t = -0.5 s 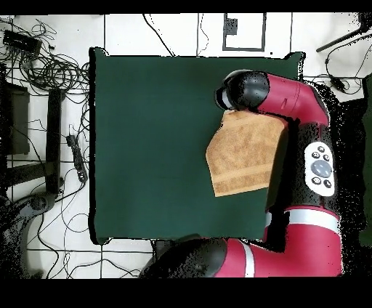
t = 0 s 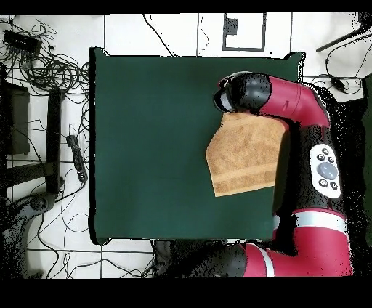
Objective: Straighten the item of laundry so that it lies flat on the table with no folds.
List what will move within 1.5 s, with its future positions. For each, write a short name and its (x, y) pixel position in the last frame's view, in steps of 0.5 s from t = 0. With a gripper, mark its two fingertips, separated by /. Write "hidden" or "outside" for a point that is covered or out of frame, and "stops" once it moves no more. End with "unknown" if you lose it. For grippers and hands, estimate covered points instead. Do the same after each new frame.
gripper: (231, 90)/(237, 101) (221, 96)/(227, 107) (215, 98)/(221, 108) (214, 102)/(221, 112)

